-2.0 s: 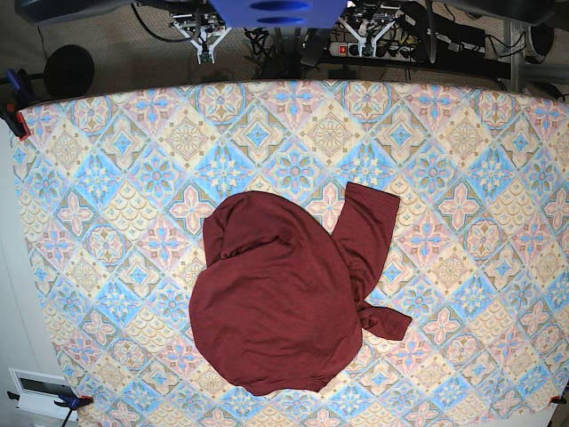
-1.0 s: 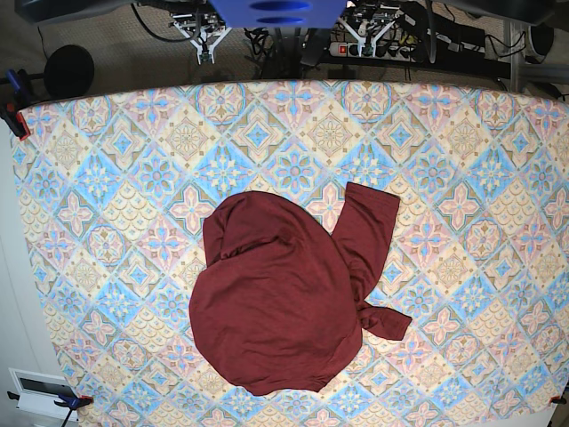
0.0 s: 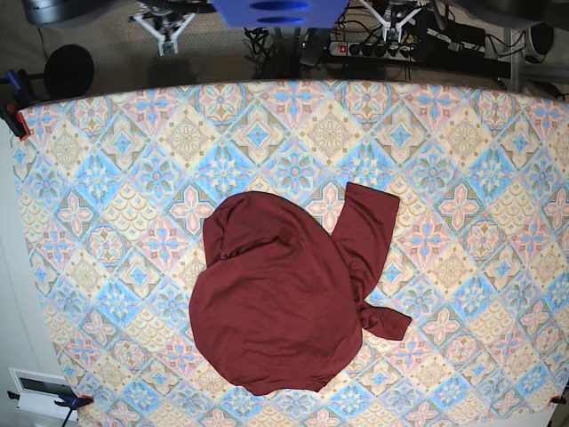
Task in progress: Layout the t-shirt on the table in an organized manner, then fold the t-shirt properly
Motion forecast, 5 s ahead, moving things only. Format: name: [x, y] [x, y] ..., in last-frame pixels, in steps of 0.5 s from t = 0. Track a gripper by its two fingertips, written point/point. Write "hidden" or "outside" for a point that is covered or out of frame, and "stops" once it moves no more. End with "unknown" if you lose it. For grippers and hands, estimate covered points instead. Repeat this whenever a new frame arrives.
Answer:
maroon long-sleeved t-shirt: [286, 289] [286, 289] [286, 289] [286, 289] [286, 289] [286, 289] [286, 289] [287, 288] [305, 286] [343, 279] [375, 265]
robot's left gripper: [385, 16]/[384, 16] [396, 28]/[395, 28] [392, 82]/[391, 81] [391, 112]/[390, 112] [384, 169]/[383, 169] [342, 225]/[325, 225] [307, 229]/[291, 230] [287, 233]/[272, 236] [349, 244]/[348, 244] [516, 253]/[516, 253] [541, 209]/[535, 215]
robot's right gripper: [171, 29]/[171, 29] [127, 61]/[127, 61] [132, 81]/[132, 81] [149, 145]/[149, 145] [178, 197]/[170, 196] [182, 175]/[174, 175] [178, 164]/[170, 164] [173, 161]/[165, 160] [173, 168]/[165, 167] [191, 175]/[183, 175] [240, 179]/[232, 181]

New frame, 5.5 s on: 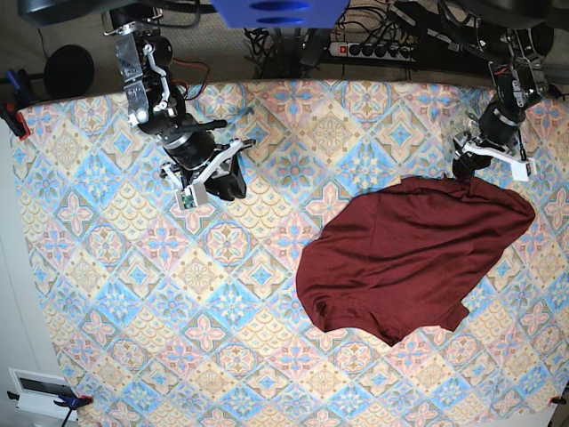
maroon long-sleeved t-shirt: [407, 252] [406, 254] [404, 256] [431, 228] [455, 216] [460, 213] [460, 213] [460, 213] [460, 213] [456, 214] [429, 217]
robot's left gripper: [474, 173]/[459, 182] [436, 195]/[423, 206] [438, 212]/[435, 213] [516, 179]/[514, 180] [541, 156]/[539, 157] [529, 146]/[527, 148] [521, 147]/[519, 148] [521, 147]/[519, 148] [516, 143]/[514, 144] [505, 144]/[503, 145] [458, 152]/[455, 153]
robot's right gripper: [244, 189]/[236, 191] [245, 187]/[236, 189] [247, 185]/[238, 188] [270, 189]/[262, 192] [333, 189]/[325, 193] [373, 189]/[359, 198] [370, 184]/[350, 197] [370, 187]/[350, 199] [387, 169]/[374, 181] [374, 194]/[374, 195] [299, 217]/[298, 217]

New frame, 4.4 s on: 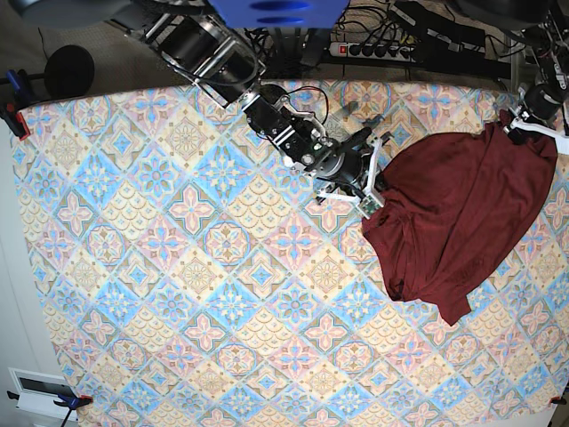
maroon long-sleeved t-shirt: [460, 213] [439, 217] [387, 214] [377, 204] [367, 194] [367, 194] [368, 194] [328, 215] [303, 217] [276, 208] [257, 204]
robot's left gripper: [515, 143]/[513, 144] [464, 151]/[462, 152] [425, 151]/[422, 151] [403, 125]/[400, 125] [402, 113]/[400, 113] [402, 113]/[399, 112] [402, 118]/[399, 117] [392, 131]/[389, 130] [385, 134]/[382, 133] [405, 150]/[387, 145] [435, 205]/[418, 208]
robot's right gripper: [380, 180]/[379, 180] [318, 222]/[317, 222] [225, 206]/[224, 206] [191, 190]/[185, 192] [242, 221]/[227, 226] [265, 208]/[252, 215] [266, 212]/[265, 213] [183, 268]/[182, 268] [118, 266]/[117, 266] [84, 254]/[83, 253] [52, 245]/[51, 245]

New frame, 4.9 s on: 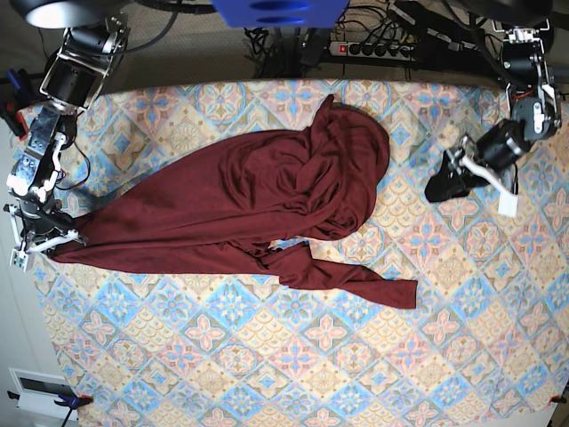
maroon long-sleeved t-shirt: [258, 204] [254, 204] [253, 204] [266, 222] [279, 240] [240, 230] [241, 230] [246, 230] [239, 230] [231, 229] [252, 219]
robot's left gripper: [445, 195]/[426, 196] [367, 232]/[345, 231] [316, 236]/[314, 236] [450, 289]/[448, 289] [483, 296]/[481, 297] [469, 254]/[449, 255] [408, 240]/[386, 238] [368, 219]/[354, 212] [371, 210]/[358, 200] [331, 214]/[331, 213] [474, 262]/[473, 262]
robot's right gripper: [56, 247]/[55, 246] [57, 228]/[56, 228] [71, 235]/[70, 235] [77, 238]/[76, 238] [71, 265]/[70, 264] [51, 260]/[50, 259] [62, 250]/[61, 249] [86, 252]/[86, 252] [85, 252]/[84, 252] [84, 252]/[83, 251] [69, 250]/[69, 250]

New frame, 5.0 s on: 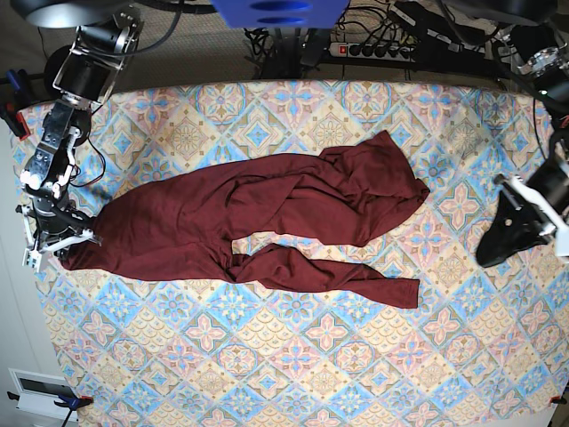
maroon long-sleeved t-shirt: [252, 219] [252, 219] [252, 219] [253, 219] [257, 225] [268, 243] [276, 236] stops
robot's left gripper: [474, 262]/[473, 262] [495, 277]/[494, 277] [337, 254]/[324, 241] [261, 236]/[249, 225] [216, 222]/[213, 219] [308, 331]/[307, 331] [389, 381]/[388, 382] [382, 343]/[381, 344] [330, 284]/[322, 281] [318, 290]/[302, 284] [393, 303]/[376, 300]
robot's right gripper: [69, 250]/[69, 250] [71, 252]/[70, 251] [71, 250]/[70, 250] [73, 242]/[72, 241] [72, 244]/[71, 244] [74, 242]/[73, 242] [93, 248]/[92, 247] [97, 291]/[87, 288] [79, 266]/[67, 265] [87, 261]/[74, 261] [89, 250]/[77, 250]

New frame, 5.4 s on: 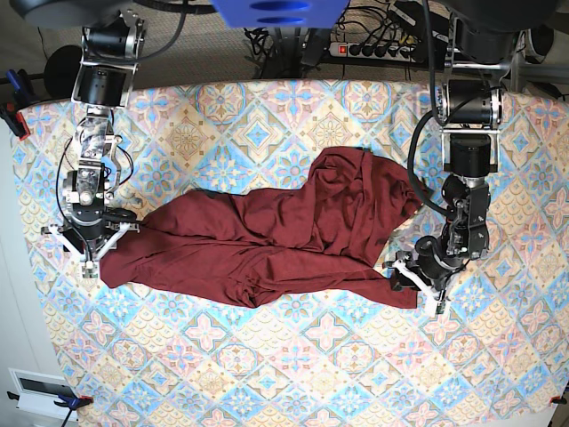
maroon long-sleeved t-shirt: [276, 235] [276, 235] [279, 240] [284, 247] stops
robot's left gripper: [409, 290]/[393, 290] [367, 286]/[350, 283] [425, 327]/[424, 327] [455, 317]/[444, 319] [396, 265]/[385, 265] [419, 209]/[407, 208] [414, 200]/[403, 200] [502, 263]/[501, 264] [424, 224]/[424, 224] [414, 200]/[396, 197] [437, 215]/[434, 215]
robot's right gripper: [97, 250]/[84, 250] [99, 252]/[85, 252] [98, 246]/[85, 246] [101, 237]/[88, 238] [103, 229]/[89, 229] [102, 233]/[89, 233] [108, 234]/[94, 234] stops

